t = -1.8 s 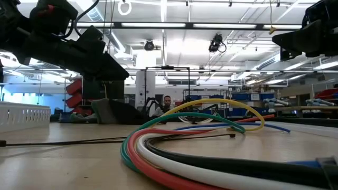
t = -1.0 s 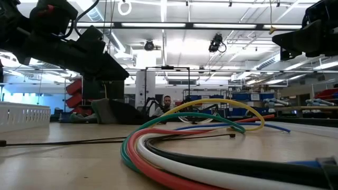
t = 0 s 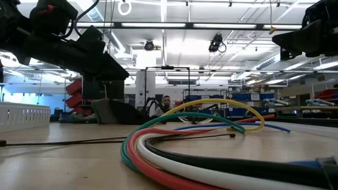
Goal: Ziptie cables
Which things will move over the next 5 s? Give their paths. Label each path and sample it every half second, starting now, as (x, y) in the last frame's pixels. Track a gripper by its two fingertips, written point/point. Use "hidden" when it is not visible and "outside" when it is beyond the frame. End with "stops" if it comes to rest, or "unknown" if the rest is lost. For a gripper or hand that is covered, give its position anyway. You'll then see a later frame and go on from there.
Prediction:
robot's left gripper: (126, 77)/(129, 75) (127, 74)/(130, 72) (129, 64)/(132, 60) (131, 57)/(134, 51) (128, 58)/(131, 53) (129, 56)/(132, 51) (129, 56)/(132, 51) (124, 45)/(127, 40) (114, 21)/(116, 16) (110, 14)/(113, 11) (113, 38)/(115, 37)
robot's right gripper: (273, 40)/(273, 40) (273, 40)/(273, 40) (271, 29)/(271, 29) (268, 19)/(268, 19) (274, 2)/(274, 2) outside (261, 12)/(261, 13) (231, 9)/(231, 9) (211, 24)/(211, 24) (200, 22)/(200, 22) (204, 53)/(204, 53)

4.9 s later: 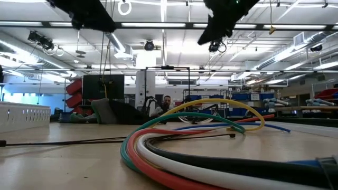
robot's left gripper: (115, 33)/(117, 30) (99, 50)/(100, 47) (100, 57)/(101, 56) (100, 58)/(101, 55) (104, 55)/(100, 49) (104, 63)/(100, 60) (101, 68)/(96, 66) (84, 68)/(74, 65) (81, 69)/(70, 67) stops
robot's right gripper: (198, 46)/(199, 46) (232, 55)/(233, 55) (230, 56)/(230, 56) (220, 73)/(220, 74) (192, 76)/(191, 77) (156, 72)/(155, 72) (117, 71)/(115, 75) (76, 86)/(78, 89) (68, 102)/(70, 102) (96, 131)/(95, 129) (112, 148)/(111, 144)

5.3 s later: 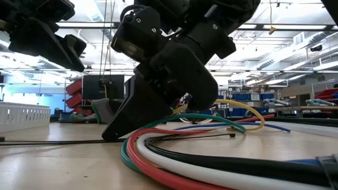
black zip tie: (90, 141) (93, 140) (97, 140) (98, 139) (98, 139) (98, 139) (96, 139) (95, 139) hidden hidden hidden
robot's left gripper: (82, 68)/(71, 65) (83, 68)/(72, 66) (81, 64)/(68, 61) (49, 85)/(24, 75) (62, 84)/(41, 81) (75, 57)/(64, 54) (77, 57)/(66, 55) (77, 57)/(66, 54) (77, 56)/(66, 53) (79, 55)/(68, 52) (80, 53)/(70, 50)
robot's right gripper: (116, 150)/(116, 150) (109, 129)/(109, 129) (110, 102)/(110, 102) (116, 103)/(117, 103) (85, 81)/(86, 82) (65, 96)/(70, 97) outside (27, 166)/(34, 161) (29, 163)/(29, 163) (76, 63)/(76, 63) (68, 105)/(72, 104)

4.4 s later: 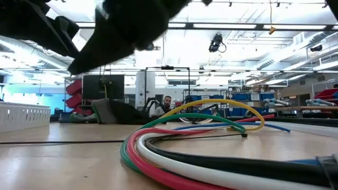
black zip tie: hidden hidden hidden (121, 134) (132, 133) (143, 132) (149, 131) stops
robot's left gripper: (78, 55)/(68, 53) (80, 53)/(70, 50) (80, 53)/(70, 50) (82, 52)/(73, 50) (84, 54)/(76, 53) (83, 56)/(75, 56) (83, 56)/(75, 55) (84, 54)/(76, 52) stops
robot's right gripper: (73, 70)/(73, 70) (78, 99)/(80, 98) (43, 112)/(54, 110) (55, 137)/(62, 135) (43, 155)/(50, 153) (71, 101)/(71, 101) (91, 88)/(92, 88) (101, 114)/(104, 112) (92, 116)/(94, 115) (87, 133)/(90, 131) (94, 144)/(97, 142)

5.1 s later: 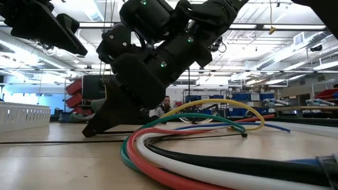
black zip tie: (149, 131) (149, 122) (149, 112) (168, 14) (209, 11) (199, 31) (195, 39) (196, 38) (195, 38) (193, 40) (183, 42)
robot's left gripper: (86, 52)/(77, 51) (86, 52)/(77, 51) (89, 48)/(81, 46) (100, 28)/(95, 24) outside outside outside outside outside outside outside
robot's right gripper: (96, 144)/(98, 143) (98, 145)/(99, 144) (95, 98)/(95, 98) outside outside outside outside outside outside outside outside

